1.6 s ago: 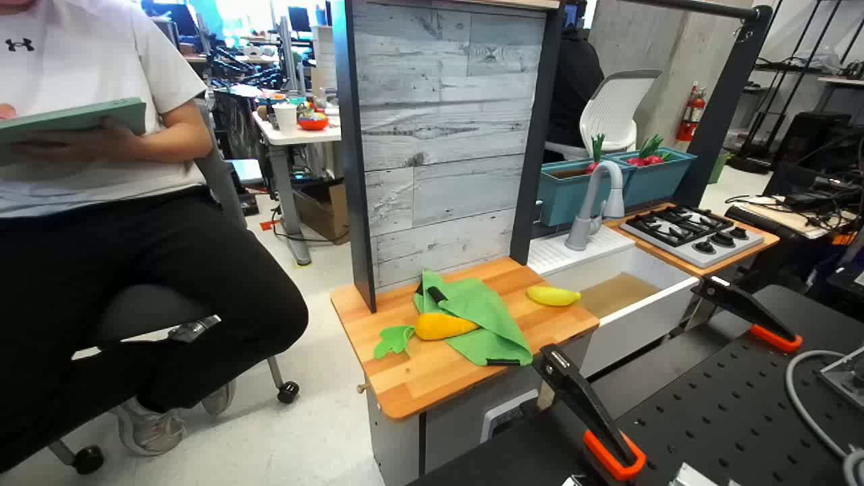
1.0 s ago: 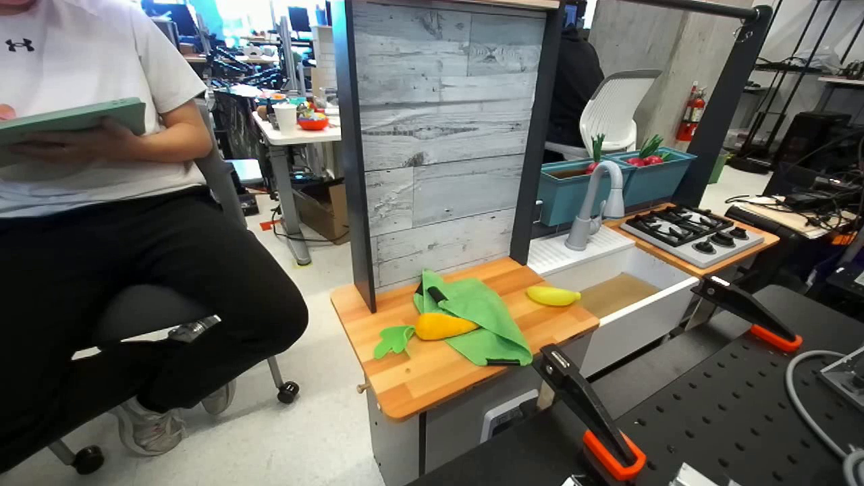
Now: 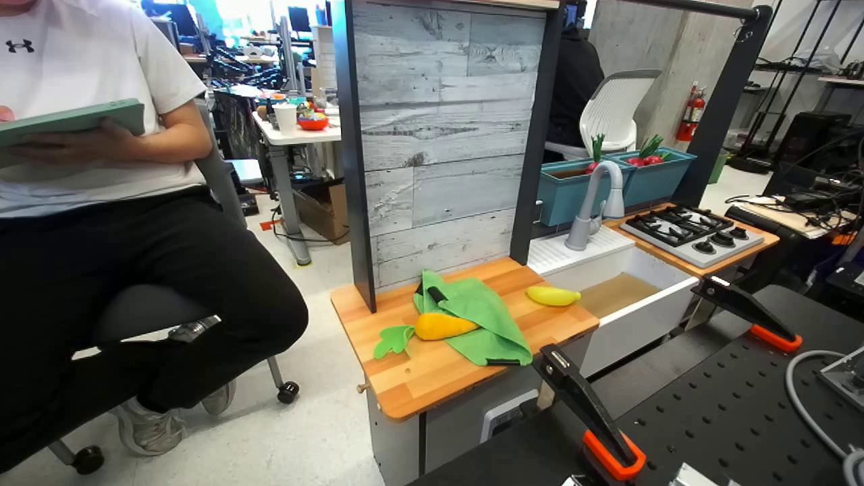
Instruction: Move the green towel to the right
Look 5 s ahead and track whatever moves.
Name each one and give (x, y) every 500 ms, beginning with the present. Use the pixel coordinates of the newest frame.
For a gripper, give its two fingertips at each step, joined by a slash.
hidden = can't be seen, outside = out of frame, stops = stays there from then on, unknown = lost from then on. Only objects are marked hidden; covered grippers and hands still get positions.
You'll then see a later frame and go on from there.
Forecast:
gripper: outside (649, 31)/outside (627, 132)/(554, 123) (621, 148)/(549, 140) (612, 155)/(543, 143) (563, 213)/(504, 200) (519, 252)/(465, 239) (496, 264)/(443, 255) (486, 277)/(435, 272) (473, 293)/(423, 290) (460, 301)/(421, 300)

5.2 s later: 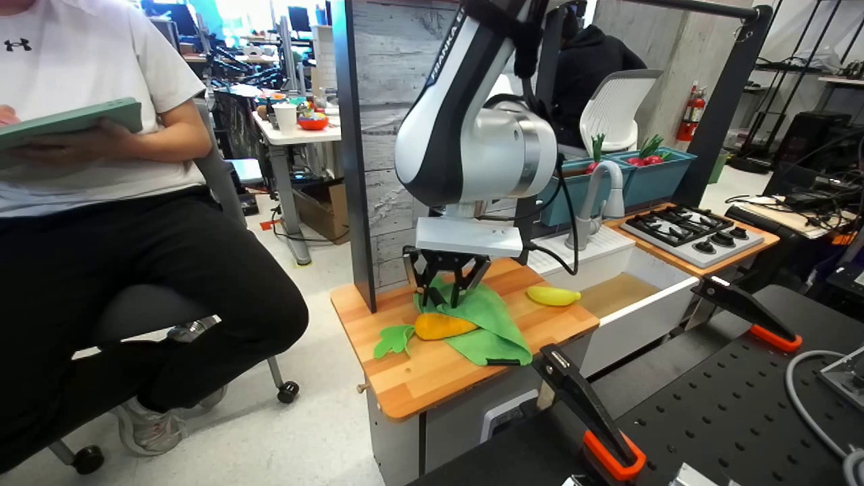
green towel: (474, 320) (474, 320) (480, 322) (489, 326) (490, 327) (482, 326) (469, 319) (465, 315) (465, 311) (495, 325) (517, 332)
orange plush carrot: (428, 331) (428, 331) (433, 333) (442, 336) (443, 336) (433, 334) (420, 329) (417, 337) (419, 349) (424, 352) (425, 355)
gripper: (453, 304)/(425, 303) (438, 304)/(438, 304) (450, 309)/(434, 308) (470, 314)/(425, 315) (469, 318)/(434, 320) (453, 317)/(447, 317) (441, 309)/(439, 309) (426, 271)/(424, 271) (446, 271)/(444, 271) (492, 299)/(490, 299) (510, 298)/(508, 298)

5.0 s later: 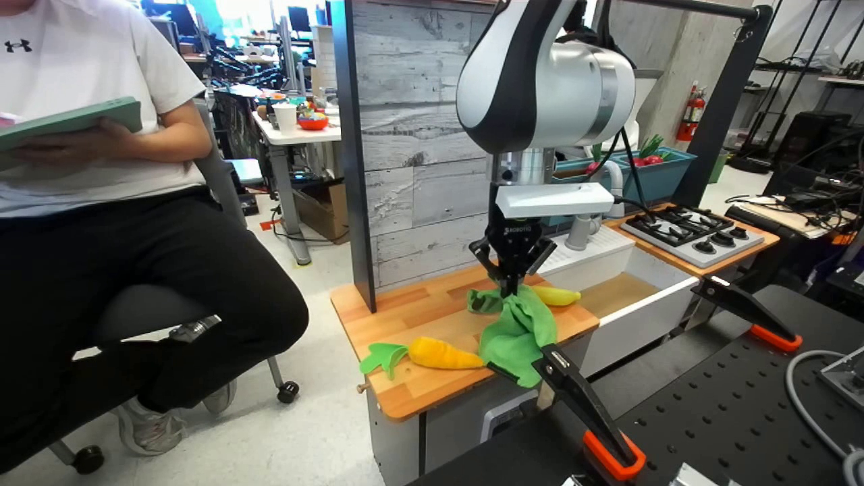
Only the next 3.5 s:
green towel: (517, 332) (498, 299) (486, 290) (493, 295) (511, 308) (526, 319) (535, 317) (536, 316)
gripper: (510, 298)/(508, 298) (490, 260)/(488, 260) (474, 240)/(471, 240) (488, 278)/(485, 278) (501, 301)/(497, 301) (507, 320)/(505, 320) (523, 313)/(494, 316) (514, 276)/(465, 279)

